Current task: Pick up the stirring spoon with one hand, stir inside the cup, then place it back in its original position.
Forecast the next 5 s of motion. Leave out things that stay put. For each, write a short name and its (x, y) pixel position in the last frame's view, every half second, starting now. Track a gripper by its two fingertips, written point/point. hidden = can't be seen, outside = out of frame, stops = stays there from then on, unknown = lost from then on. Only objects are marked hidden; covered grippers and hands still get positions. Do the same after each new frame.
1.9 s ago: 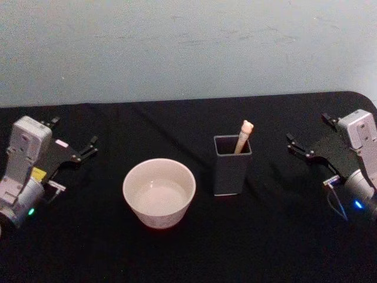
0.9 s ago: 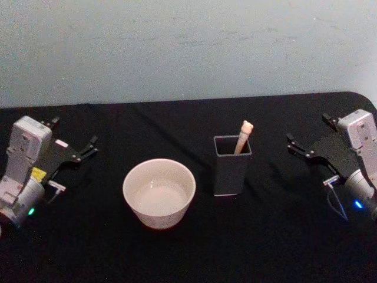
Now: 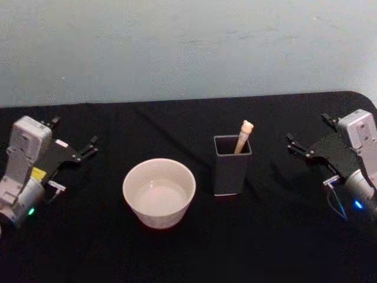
metal spoon with beige handle: (236, 153) (236, 153) (236, 153) (236, 153) (236, 153) (236, 153) (236, 153) (236, 153) (236, 153) (236, 152) (238, 141)
robot's right gripper: (291, 137)/(325, 118) (291, 137)/(325, 118) (278, 136)/(309, 118) (261, 148)/(285, 132) (240, 137)/(263, 122) (230, 135)/(252, 119) (226, 137)/(249, 121) (229, 134)/(246, 121) (235, 130)/(242, 125) (236, 129)/(241, 126) (238, 116)/(243, 112)

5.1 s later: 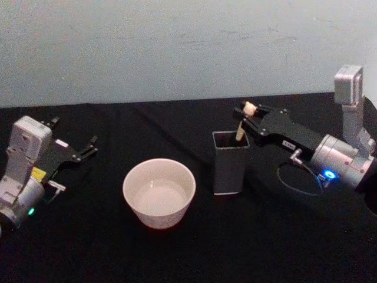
metal spoon with beige handle: (238, 139) (236, 119) (220, 105) (186, 126) (170, 151) (163, 166) (164, 169) (172, 170) (172, 177) (155, 180) (154, 170)
robot's right gripper: (238, 111)/(243, 107) (237, 91)/(243, 86) (223, 73)/(229, 67) (180, 99)/(185, 92) (161, 132)/(165, 125) (153, 144)/(157, 137) (154, 148)/(157, 141) (161, 149)/(165, 141) (164, 156)/(167, 148) (142, 162)/(146, 154) (140, 148)/(144, 141)

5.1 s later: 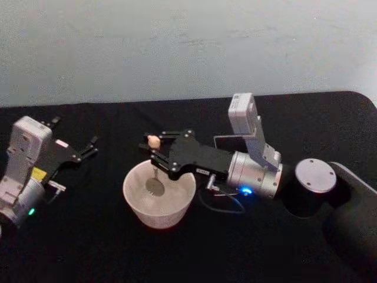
metal spoon with beige handle: (155, 167) (171, 170) (166, 183) (149, 179) (156, 170) (168, 172) (165, 181) (150, 184) (144, 174) (154, 163) (163, 160)
robot's right gripper: (143, 146)/(147, 139) (159, 149)/(163, 142) (154, 162)/(158, 154) (137, 158)/(141, 150) (143, 148)/(147, 141) (159, 150)/(163, 143) (153, 162)/(157, 154) (136, 164)/(140, 156) (131, 153)/(135, 145) (143, 140)/(147, 133) (152, 137)/(156, 130)

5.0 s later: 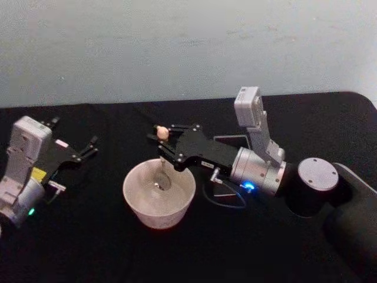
metal spoon with beige handle: (163, 160) (164, 159) (176, 148) (195, 128) (214, 109) (235, 105) (242, 113) (237, 127) (231, 141) (229, 150) (228, 153)
robot's right gripper: (152, 137)/(156, 130) (154, 135)/(158, 129) (158, 132)/(162, 125) (168, 105)/(172, 98) (203, 76)/(209, 70) (237, 75)/(243, 69) (240, 85)/(245, 79) (233, 100)/(237, 95) (225, 117)/(229, 112) (222, 127)/(226, 122) (221, 131)/(225, 126)

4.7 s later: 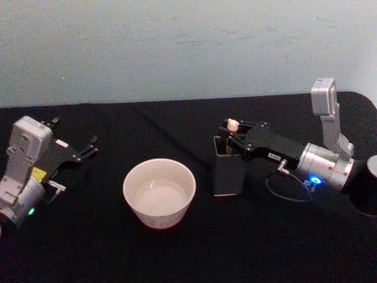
metal spoon with beige handle: (229, 153) (228, 153) (230, 153) (232, 153) (235, 153) stops
robot's right gripper: (222, 130)/(226, 125) (221, 131)/(225, 126) (217, 134)/(228, 121) (214, 139)/(232, 117) (218, 126)/(238, 103) (256, 85)/(286, 68) (252, 115)/(281, 102) (250, 126)/(278, 114) stops

